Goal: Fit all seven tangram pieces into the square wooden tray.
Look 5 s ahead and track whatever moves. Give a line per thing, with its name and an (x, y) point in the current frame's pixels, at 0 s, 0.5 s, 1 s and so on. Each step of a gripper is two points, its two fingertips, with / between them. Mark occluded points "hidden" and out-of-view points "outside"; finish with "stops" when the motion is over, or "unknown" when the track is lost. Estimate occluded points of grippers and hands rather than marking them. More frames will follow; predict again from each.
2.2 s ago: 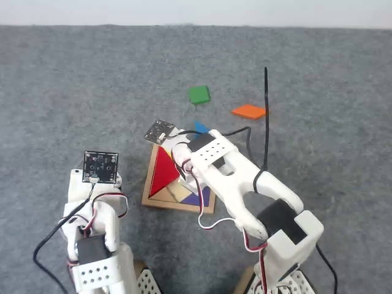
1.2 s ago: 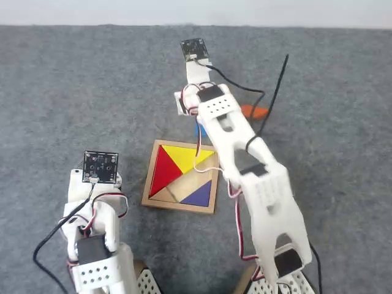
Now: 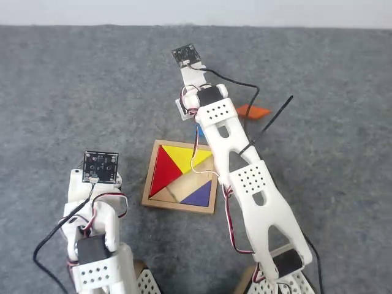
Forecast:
green square piece: hidden hidden hidden hidden (208, 69) (192, 126) (183, 168) (182, 180) hidden hidden hidden
right gripper: (188, 99)/(209, 92) (189, 98)/(209, 92) (191, 96)/(209, 90) (195, 85)/(213, 78) (198, 74)/(217, 67) (183, 131)/(200, 121) (176, 174)/(191, 162) (174, 186)/(189, 174) (174, 191)/(187, 178) (174, 193)/(187, 180) (173, 194)/(189, 181)

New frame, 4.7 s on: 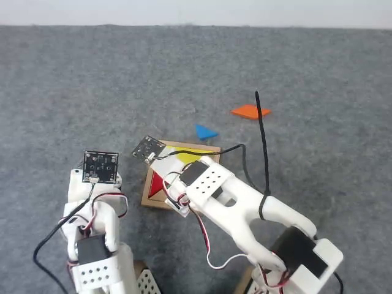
right gripper: (174, 194)/(187, 181) (173, 193)/(188, 180) (175, 190)/(187, 178) (177, 187)/(188, 176) (175, 188)/(186, 178) (202, 141)/(214, 135) (197, 135)/(211, 127) (198, 139)/(210, 127) (199, 139)/(210, 128) (200, 138)/(209, 128) (202, 145)/(210, 135)

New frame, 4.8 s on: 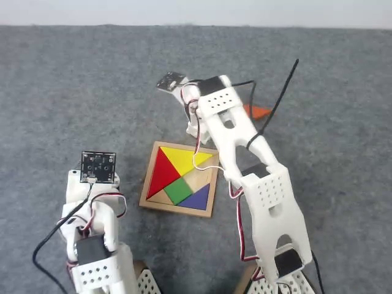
small blue triangle piece: hidden hidden (203, 173) hidden hidden hidden (192, 186) (195, 180) (211, 164) (238, 166) (244, 168)
right gripper: (202, 138)/(209, 128) (203, 155)/(211, 146) (198, 177)/(206, 168) (190, 188)/(197, 178) (187, 192)/(192, 182) (193, 190)/(193, 180) (196, 190)/(194, 179) (191, 183)/(199, 175) (205, 167)/(214, 159) (233, 170)/(242, 161) (246, 152)/(255, 140)

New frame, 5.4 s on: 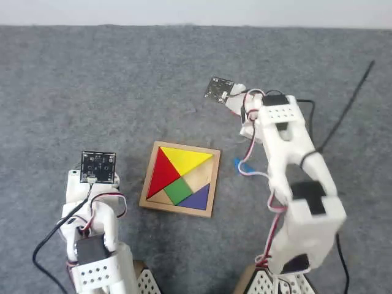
orange parallelogram piece: (251, 111) (251, 110) (251, 110) hidden hidden hidden (203, 174) (208, 169) (217, 164) (218, 166) (216, 169)
right gripper: (252, 131)/(262, 118) (244, 118)/(257, 104) (246, 118)/(255, 105) (256, 106)/(267, 95) (243, 123)/(255, 113) (213, 158)/(226, 149) (196, 176)/(210, 170) (200, 170)/(215, 167) (210, 165)/(225, 163) (211, 167)/(226, 166) (209, 170)/(224, 168)

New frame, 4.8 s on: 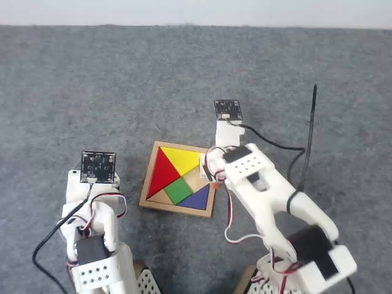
orange parallelogram piece: (217, 170) (216, 168) hidden (207, 173) (225, 164) (213, 167) (211, 167) (208, 167) (203, 169) stops
right gripper: (209, 170)/(224, 168) (208, 169)/(223, 167) (197, 173)/(212, 171) (200, 173)/(214, 170) (218, 164)/(233, 162) (205, 167)/(220, 165) (204, 168)/(219, 166) (200, 168)/(215, 165) (194, 170)/(209, 166) (190, 173)/(204, 169) (186, 176)/(198, 171)

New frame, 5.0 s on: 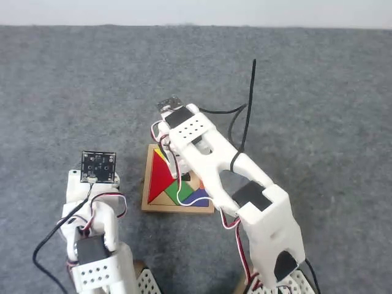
right gripper: (186, 176)/(198, 171) (178, 181)/(190, 175) (183, 173)/(194, 166) (185, 177)/(195, 170) (189, 176)/(199, 169) (208, 175)/(219, 165) (231, 174)/(243, 160) (239, 173)/(251, 159) (241, 171)/(250, 162) (240, 176)/(248, 166) (234, 195)/(239, 183)

